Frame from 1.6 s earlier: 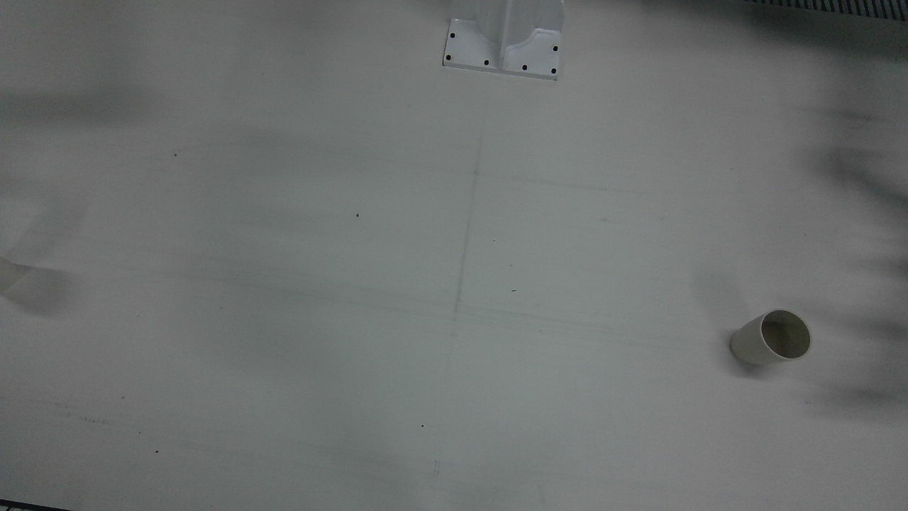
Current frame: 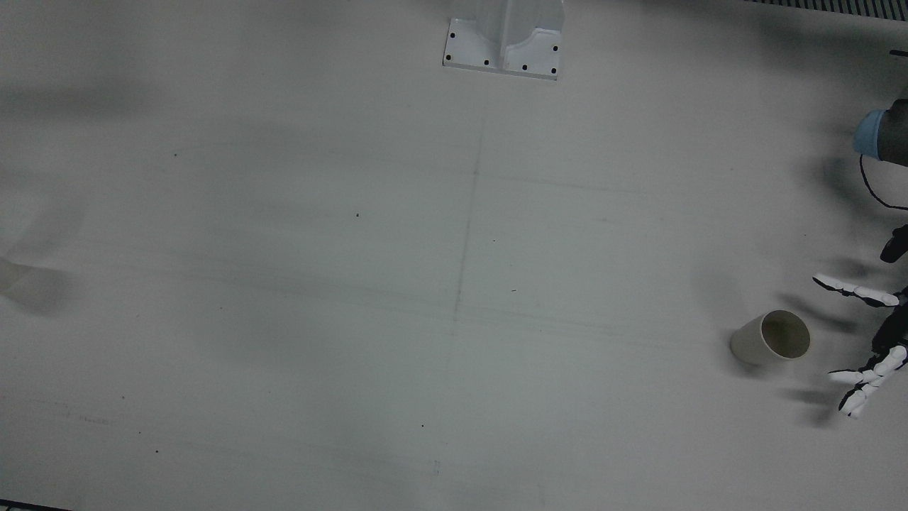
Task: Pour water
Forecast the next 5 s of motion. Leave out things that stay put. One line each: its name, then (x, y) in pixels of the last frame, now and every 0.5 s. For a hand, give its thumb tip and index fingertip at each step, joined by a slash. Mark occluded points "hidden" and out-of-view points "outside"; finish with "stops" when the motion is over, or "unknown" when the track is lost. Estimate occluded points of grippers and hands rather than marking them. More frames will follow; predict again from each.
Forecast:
right robot hand: (814, 278)/(830, 375) (791, 284)/(801, 375) (769, 290)/(774, 375) (759, 294)/(765, 367) (748, 298)/(756, 359) (738, 302)/(746, 351) (738, 313)/(748, 350) stops

